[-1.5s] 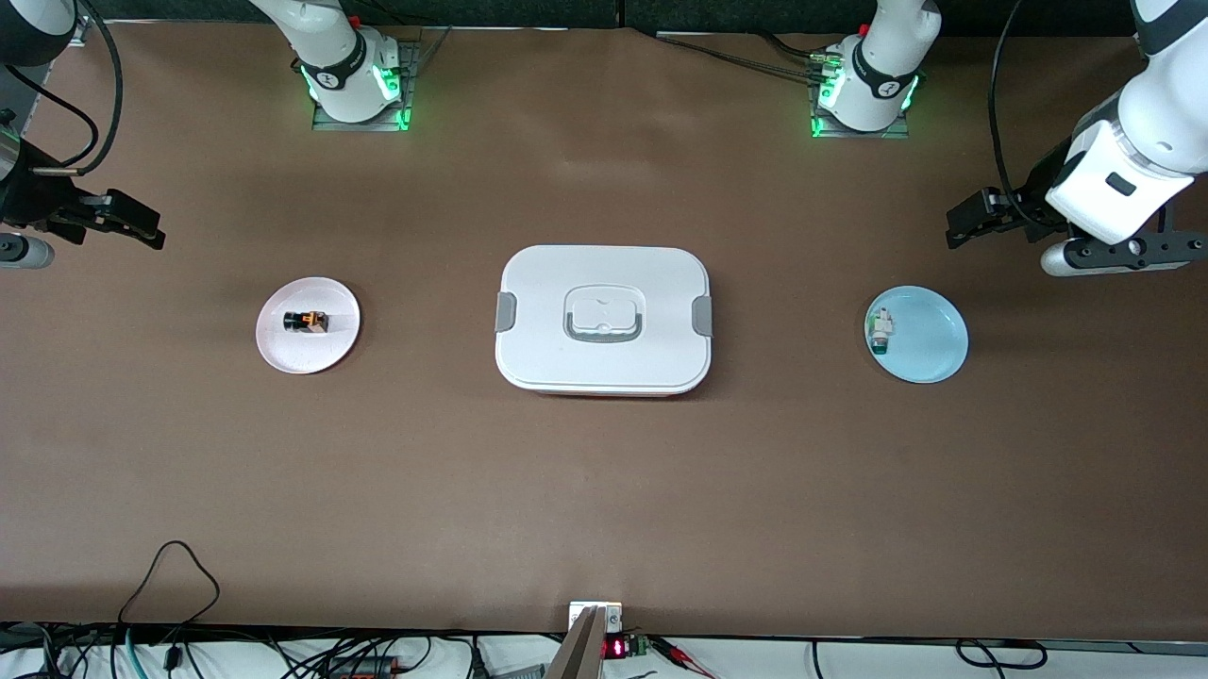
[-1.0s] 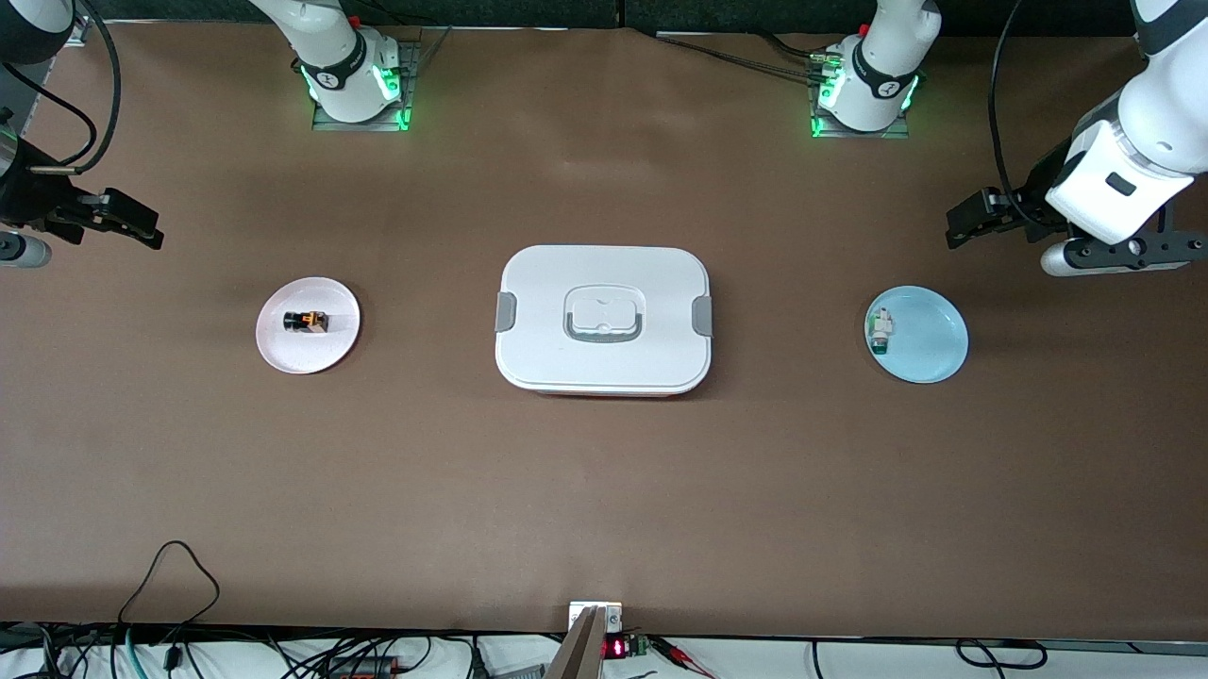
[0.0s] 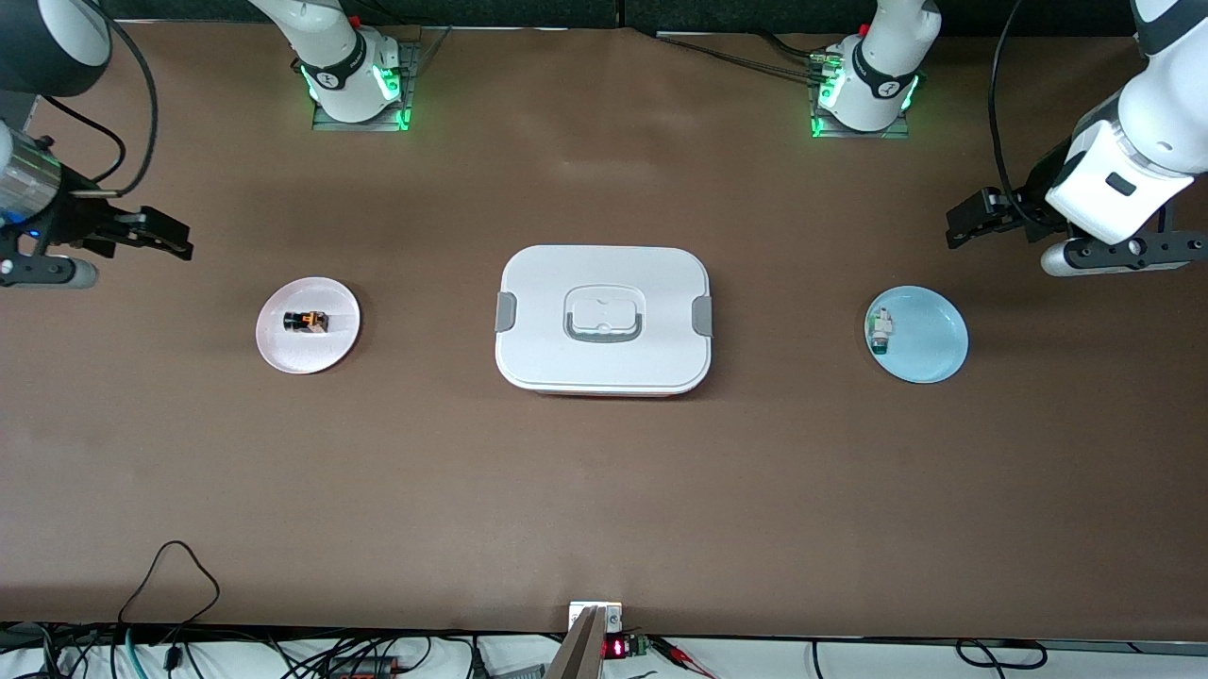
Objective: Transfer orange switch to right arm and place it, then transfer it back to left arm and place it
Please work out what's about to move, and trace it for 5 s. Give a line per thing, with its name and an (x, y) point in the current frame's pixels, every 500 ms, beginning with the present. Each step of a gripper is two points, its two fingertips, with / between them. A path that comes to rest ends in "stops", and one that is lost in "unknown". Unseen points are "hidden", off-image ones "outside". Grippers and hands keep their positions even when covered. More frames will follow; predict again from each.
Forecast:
robot's right gripper: (114, 250)/(185, 253) (144, 281)/(210, 283) (191, 309)/(250, 311) (229, 312)/(283, 313) (254, 323)/(306, 321) (272, 334)/(322, 330) (273, 334)/(323, 329) (276, 328)/(325, 323) stops

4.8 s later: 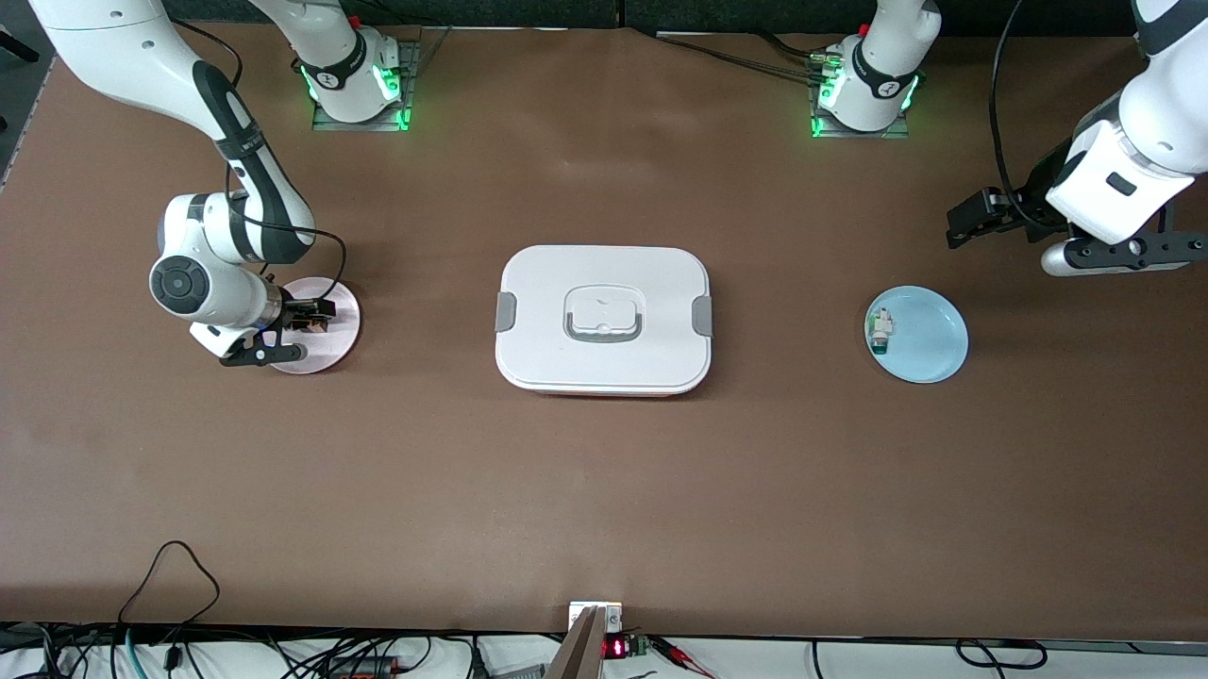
orange and black switch: (308, 315) (310, 316) (311, 317) (313, 319) (310, 331) (308, 337) (321, 325) (377, 304) (397, 320) (443, 317) (504, 310)
robot's right gripper: (275, 318)/(323, 314) (275, 322)/(323, 319) (277, 324)/(324, 321) (290, 327)/(327, 323) (291, 348)/(330, 343) (274, 355)/(319, 346) (284, 349)/(335, 332) (358, 336)/(400, 295) (396, 357)/(419, 301) (453, 351)/(461, 293) (520, 337)/(522, 277)

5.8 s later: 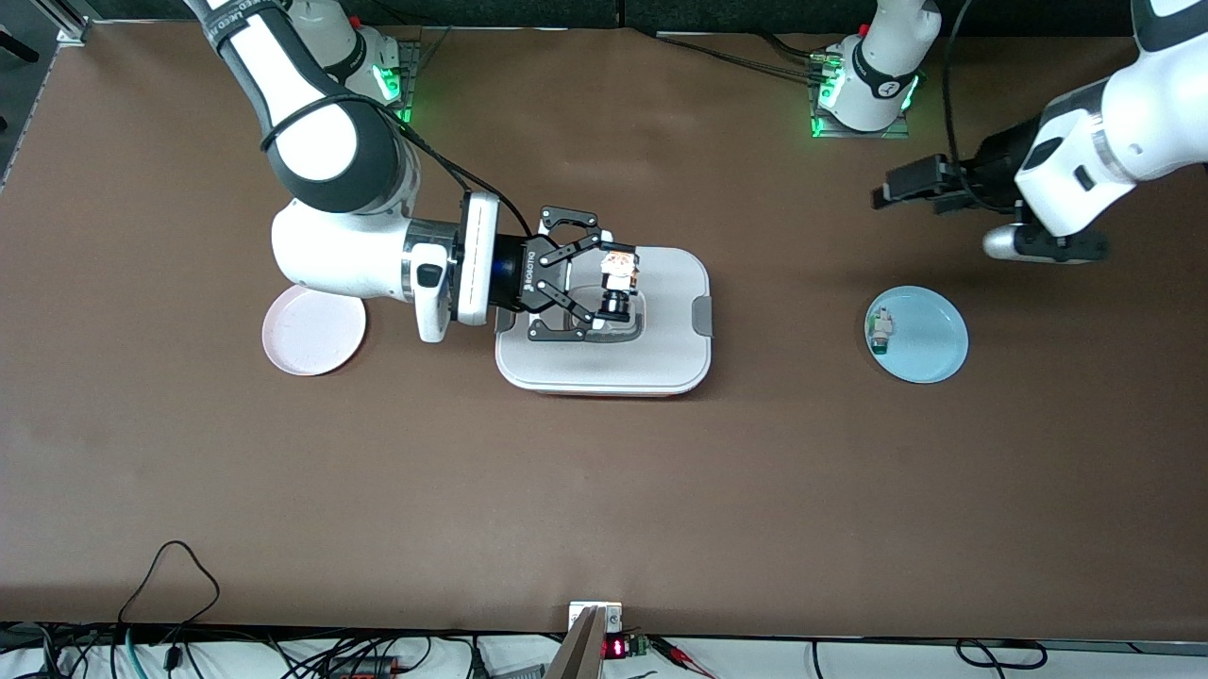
orange and black switch: (617, 285) (638, 288) (651, 290) stops
robot's left gripper: (869, 199)/(925, 206) (795, 208)/(823, 215) (765, 264)/(772, 267) (705, 282)/(708, 281) (659, 289)/(664, 287) (623, 265)/(634, 267) (641, 242)/(656, 249) (652, 249)/(664, 255) (663, 276)/(670, 276) (649, 283)/(657, 281) (634, 279)/(640, 278)
robot's right gripper: (630, 316)/(637, 256) (652, 319)/(660, 258) (661, 319)/(671, 257) stops

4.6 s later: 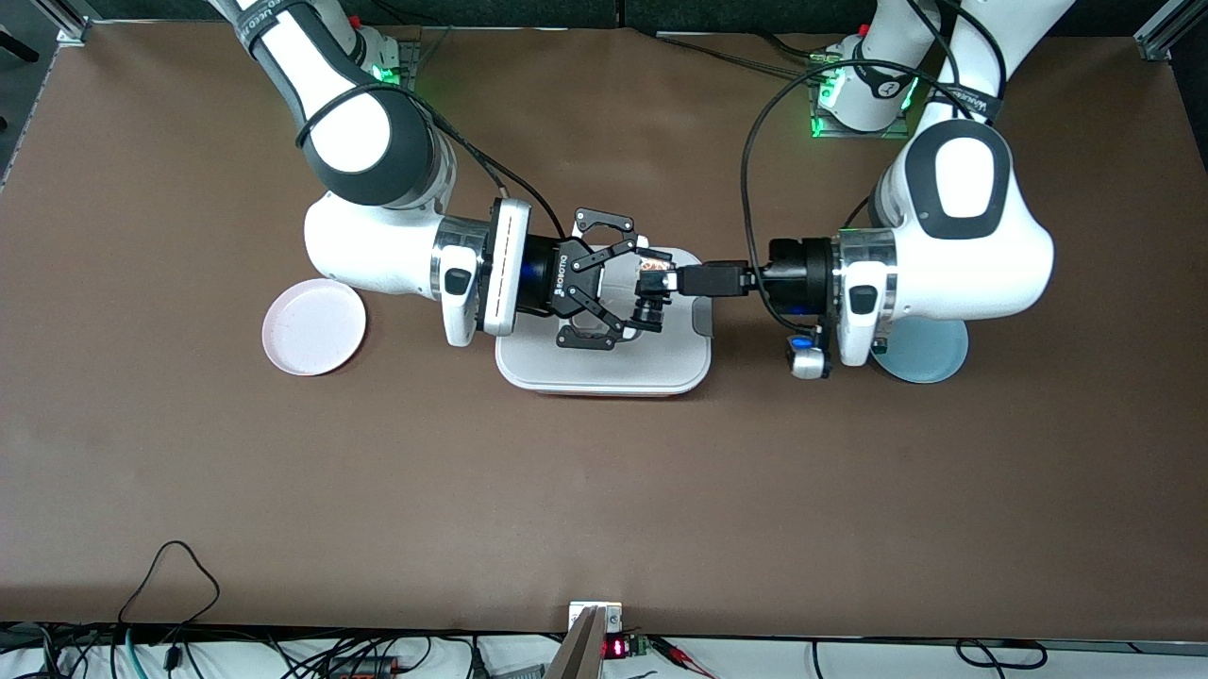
orange and black switch: (651, 296) (651, 296) (656, 286) (661, 276) (700, 260) (794, 244) (881, 267) (921, 302) (928, 320) (927, 330) (925, 339)
robot's left gripper: (640, 281)/(647, 279) (634, 279)/(640, 278) (637, 281)/(642, 279) (641, 280)/(649, 278) (686, 242)/(697, 249) (791, 223)/(802, 240) (891, 250)/(896, 271) (938, 294)/(938, 314) (935, 311)/(935, 330) (929, 322)/(930, 340) (928, 332)/(928, 349)
robot's right gripper: (662, 324)/(672, 262) (661, 325)/(672, 262) (654, 332)/(668, 252) (637, 343)/(653, 261) (497, 388)/(518, 312) (423, 374)/(449, 314) (361, 319)/(407, 292) (279, 269)/(345, 261) (122, 269)/(196, 278) (77, 242)/(149, 257) (71, 240)/(143, 257)

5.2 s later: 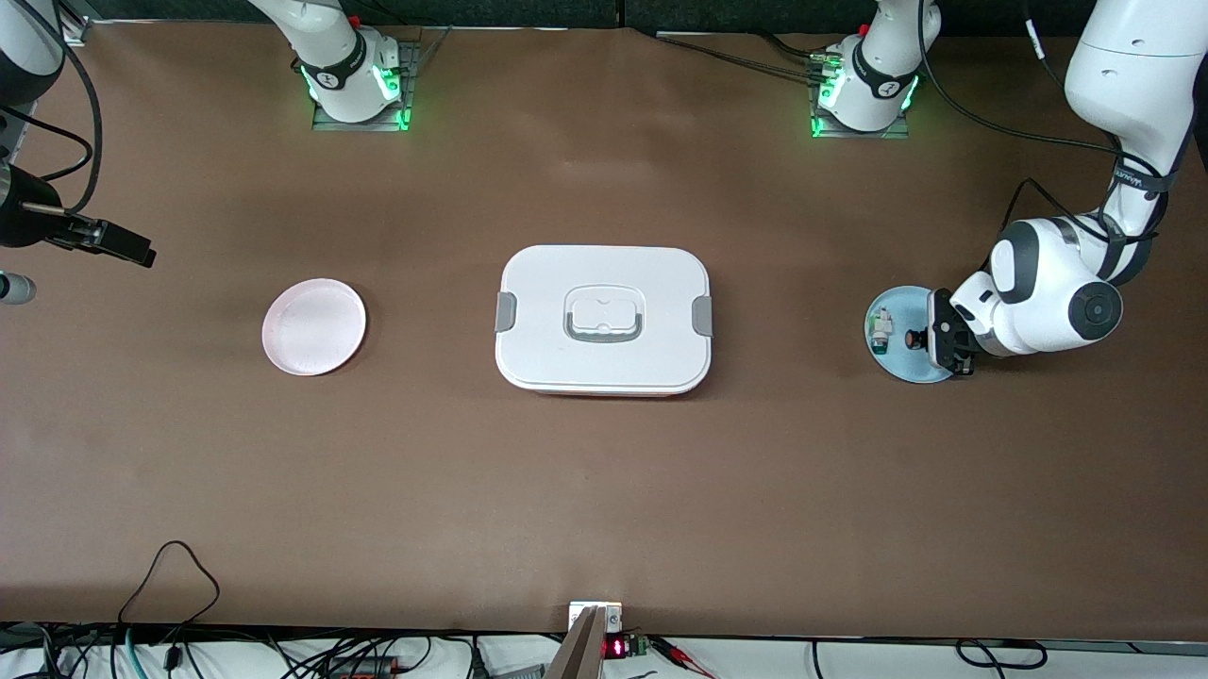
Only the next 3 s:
robot's left gripper: (930, 331)/(930, 350) (936, 316)/(937, 363) (965, 316)/(967, 367) (993, 311)/(1031, 356) (1008, 299)/(1073, 308) (1043, 233)/(1118, 238) (1012, 236)/(1088, 245)
robot's right gripper: (76, 242)/(148, 259) (81, 233)/(153, 242) (79, 227)/(151, 236) (62, 227)/(137, 235) (51, 216)/(127, 224) (51, 210)/(128, 218) (56, 208)/(132, 215)

